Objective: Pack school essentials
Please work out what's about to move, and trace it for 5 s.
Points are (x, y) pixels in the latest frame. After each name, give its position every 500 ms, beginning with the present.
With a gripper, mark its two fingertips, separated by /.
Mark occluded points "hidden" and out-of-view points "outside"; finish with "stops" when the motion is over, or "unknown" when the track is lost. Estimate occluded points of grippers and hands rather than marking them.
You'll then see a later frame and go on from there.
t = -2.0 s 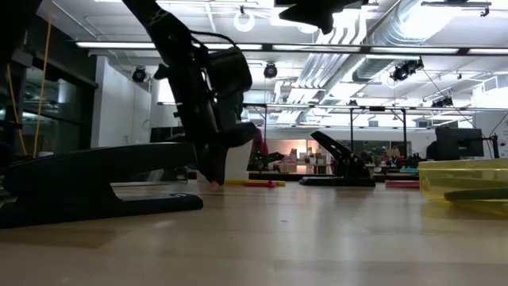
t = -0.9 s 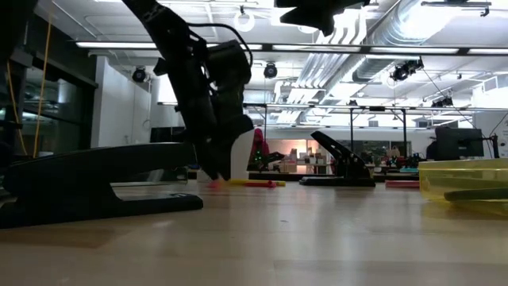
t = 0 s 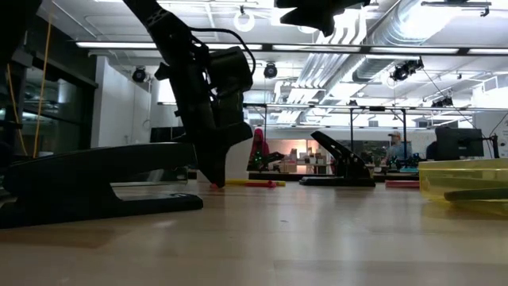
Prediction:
small pink eraser: (216, 187) (214, 168) hidden hidden hidden hidden hidden hidden hidden hidden hidden
robot's left gripper: (216, 177)/(218, 178) (218, 156)/(218, 156) (225, 42)/(225, 42) outside outside outside outside outside outside outside outside
robot's right gripper: (278, 6)/(280, 20) (278, 7)/(280, 21) (279, 11)/(281, 24) (279, 8)/(280, 20) outside/(261, 6) outside outside outside outside stops

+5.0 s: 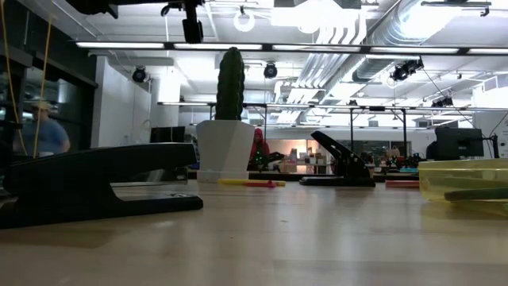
robot's right gripper: outside outside outside outside (308, 0)/(308, 0) outside (363, 44)/(363, 45) outside outside outside (344, 16)/(347, 31)

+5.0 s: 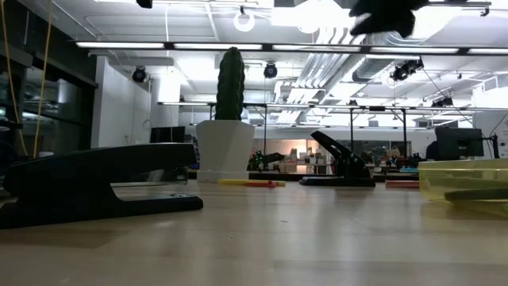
pink sticky note pad: (404, 184) (404, 184) (404, 184) (404, 184) (404, 184) (404, 184) (403, 184) (404, 184) (403, 173) (385, 117) (326, 34)
robot's right gripper: (349, 18)/(351, 34) outside outside/(316, 9) (415, 144)/(423, 142) (429, 180)/(434, 174) (422, 184)/(427, 177) (419, 187)/(424, 180) (422, 188)/(424, 185) (417, 176)/(417, 176) (409, 112)/(409, 112) (344, 18)/(344, 18)

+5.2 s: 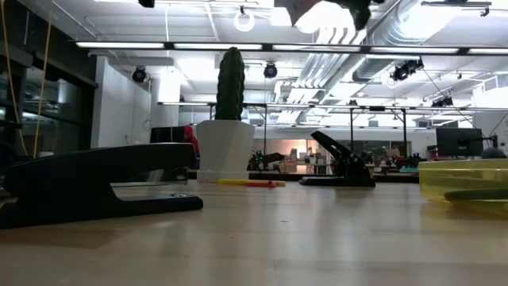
pink sticky note pad: (294, 6) hidden hidden (429, 71) (450, 107) (477, 151) (477, 175) (473, 185) stops
robot's right gripper: outside outside outside (411, 43)/(411, 43) outside outside outside outside/(491, 81) (337, 11)/(338, 40) outside outside

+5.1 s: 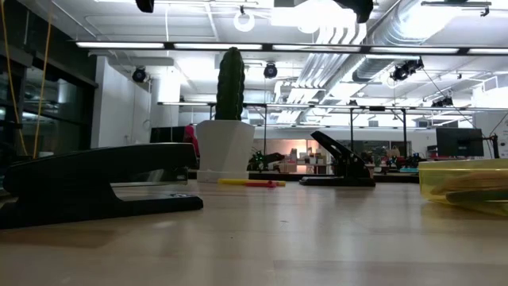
robot's left gripper: outside (209, 8)/outside (242, 100)/(248, 93) (271, 131)/(280, 129) (269, 158)/(278, 157) (267, 160)/(279, 158) (276, 131)/(288, 124) outside outside outside outside
robot's right gripper: outside outside outside outside outside outside outside outside outside outside (275, 87)/(285, 94)

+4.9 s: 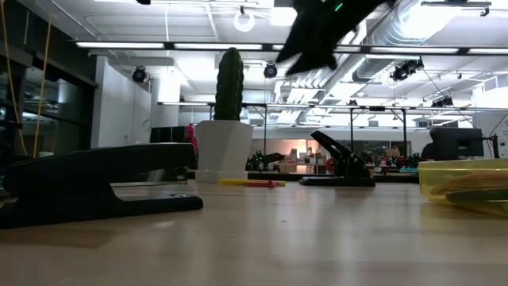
yellow highlighter pen: (252, 183) (252, 183) (252, 183) (252, 183) (254, 171) (270, 135) (289, 105) hidden hidden hidden hidden
robot's right gripper: (277, 61)/(286, 72) (268, 149)/(279, 150) (270, 173)/(278, 173) (275, 181)/(281, 180) (282, 183)/(282, 183) (276, 125)/(276, 125) (317, 74)/(317, 74) outside outside (400, 25)/(400, 25) outside

